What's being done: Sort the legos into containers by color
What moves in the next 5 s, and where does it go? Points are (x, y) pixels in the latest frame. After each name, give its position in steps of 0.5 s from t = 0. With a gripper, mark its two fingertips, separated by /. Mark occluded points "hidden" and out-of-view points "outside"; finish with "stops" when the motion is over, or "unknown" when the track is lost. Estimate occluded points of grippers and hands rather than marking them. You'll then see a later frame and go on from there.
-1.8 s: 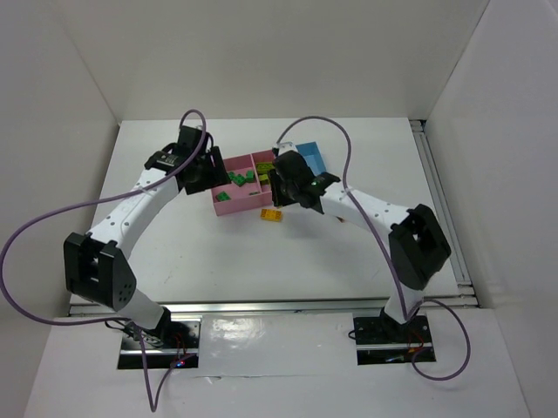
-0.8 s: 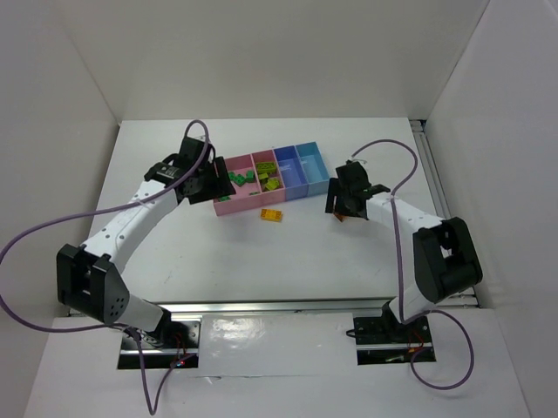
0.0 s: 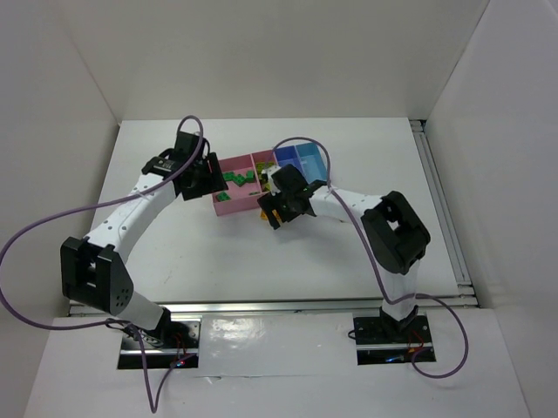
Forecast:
yellow rectangular lego brick: (271, 215) (264, 216) hidden hidden (290, 171) stops
robot's right gripper: (272, 224)/(291, 212) (262, 222)/(278, 210) (272, 226)/(280, 221) (290, 168)/(299, 165) (299, 170)/(310, 168) (350, 199)/(372, 207) (342, 200)/(365, 214) (335, 198)/(358, 211) (334, 198)/(356, 210) (338, 206)/(362, 217) (334, 209)/(352, 220)

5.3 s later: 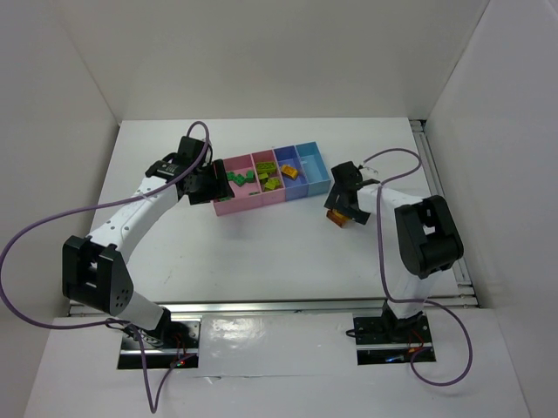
brown flat lego brick: (336, 219) (336, 219) (322, 209) (309, 201) (307, 200) (306, 200) (306, 201) (297, 210) (298, 201) (311, 169) (312, 172)
small orange-yellow lego brick: (339, 215) (340, 215) (325, 206) (312, 197) (310, 194) (310, 194) (310, 194) (312, 195) (319, 200) (331, 210) (336, 219)
yellow rounded lego piece: (344, 212) (344, 212) (329, 203) (316, 194) (315, 191) (315, 191) (315, 191) (317, 192) (324, 197) (336, 206) (342, 216)
robot's left gripper: (210, 200)/(229, 195) (211, 200)/(231, 196) (272, 215)/(288, 210) (298, 215)/(313, 211) (294, 205)/(308, 201) (300, 200)/(307, 198) (301, 201)/(306, 199) (298, 206)/(303, 204) (281, 220)/(287, 219) (306, 165)/(312, 164) (306, 167)/(321, 166)
robot's right gripper: (334, 209)/(357, 219) (337, 209)/(355, 215) (324, 188)/(341, 195) (304, 187)/(321, 194) (300, 185)/(317, 192) (299, 186)/(315, 193) (299, 186)/(316, 193) (301, 189)/(318, 196) (312, 191)/(329, 200) (329, 201)/(346, 210) (332, 209)/(349, 218)

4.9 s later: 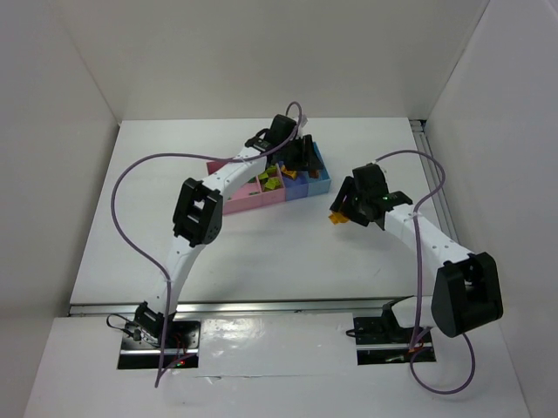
small orange-yellow lego brick: (337, 219) (335, 222) (324, 214) (321, 212) (320, 211) (320, 211) (321, 211) (318, 212) (294, 210) (290, 175) (286, 169)
yellow rounded lego piece: (342, 215) (341, 219) (329, 212) (327, 210) (325, 209) (325, 209) (327, 209) (325, 210) (317, 195) (318, 207) (318, 207)
robot's left gripper: (307, 169)/(319, 167) (295, 174)/(311, 172) (303, 222)/(321, 218) (305, 221)/(317, 220) (306, 216)/(320, 215) (310, 213)/(319, 212) (314, 213)/(317, 213) (309, 216)/(312, 216) (296, 213)/(299, 213) (286, 175)/(289, 175) (278, 166)/(293, 165)
robot's right gripper: (332, 208)/(350, 217) (331, 213)/(348, 221) (315, 206)/(329, 217) (311, 204)/(325, 216) (310, 203)/(323, 214) (309, 202)/(323, 213) (311, 203)/(325, 213) (310, 205)/(325, 215) (310, 205)/(327, 215) (330, 195)/(348, 206) (335, 199)/(354, 210)

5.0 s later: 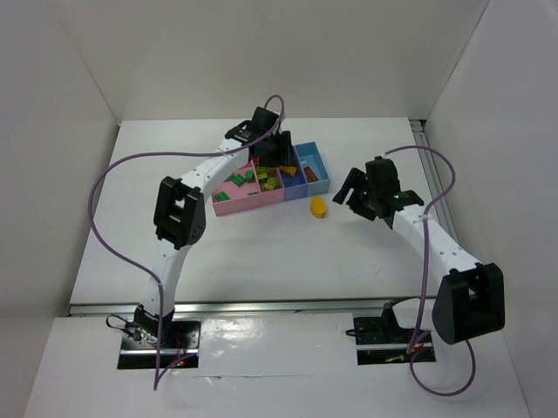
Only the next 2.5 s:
yellow rounded lego piece: (318, 207) (318, 207) (319, 205) (308, 188) (294, 173) (291, 178)
robot's left gripper: (278, 166)/(293, 165) (262, 156)/(280, 156) (236, 164)/(255, 162) (229, 161)/(247, 158) (220, 165)/(239, 160) (212, 165)/(234, 160)
robot's right gripper: (335, 199)/(354, 210) (313, 205)/(338, 209) (312, 211)/(326, 210) (309, 186)/(323, 186) (279, 165)/(302, 166) (322, 154)/(350, 163)

